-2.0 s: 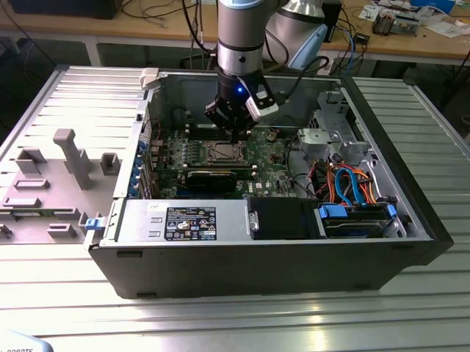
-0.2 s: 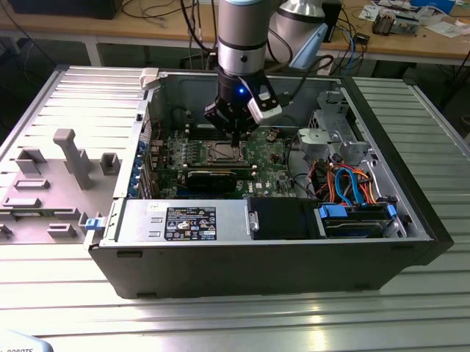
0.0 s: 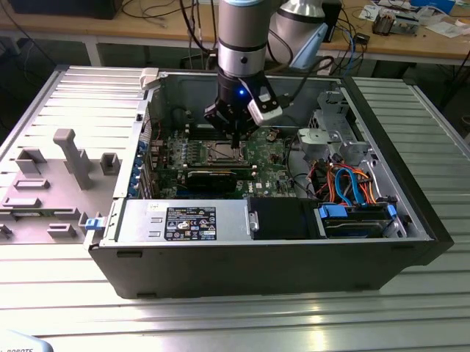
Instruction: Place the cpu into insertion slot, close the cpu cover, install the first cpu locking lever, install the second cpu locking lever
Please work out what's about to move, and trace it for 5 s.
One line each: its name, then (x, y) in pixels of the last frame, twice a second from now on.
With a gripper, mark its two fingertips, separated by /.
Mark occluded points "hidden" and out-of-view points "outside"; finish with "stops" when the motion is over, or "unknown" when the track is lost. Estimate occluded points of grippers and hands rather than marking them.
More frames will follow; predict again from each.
gripper: (235, 146)/(235, 146) (235, 146)/(235, 146) (231, 147)/(231, 147) (231, 147)/(230, 147) (230, 147)/(230, 147) (230, 147)/(229, 147) (229, 146)/(229, 146) (228, 148)/(228, 148) (223, 150)/(223, 150) (218, 152)/(218, 152) (222, 152)/(222, 152)

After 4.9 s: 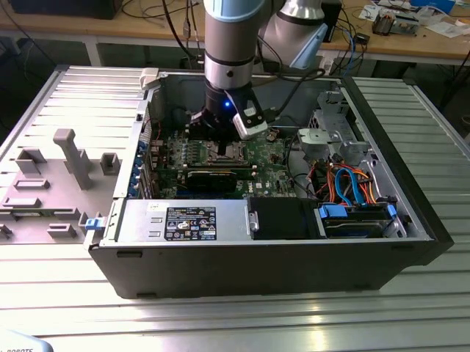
gripper: (222, 152)/(222, 152) (222, 154)/(222, 154) (219, 155)/(219, 155) (214, 155)/(214, 155) (213, 157)/(213, 157) (212, 158)/(212, 158) (211, 158)/(211, 158) (211, 159)/(211, 159) (210, 159)/(210, 159) stops

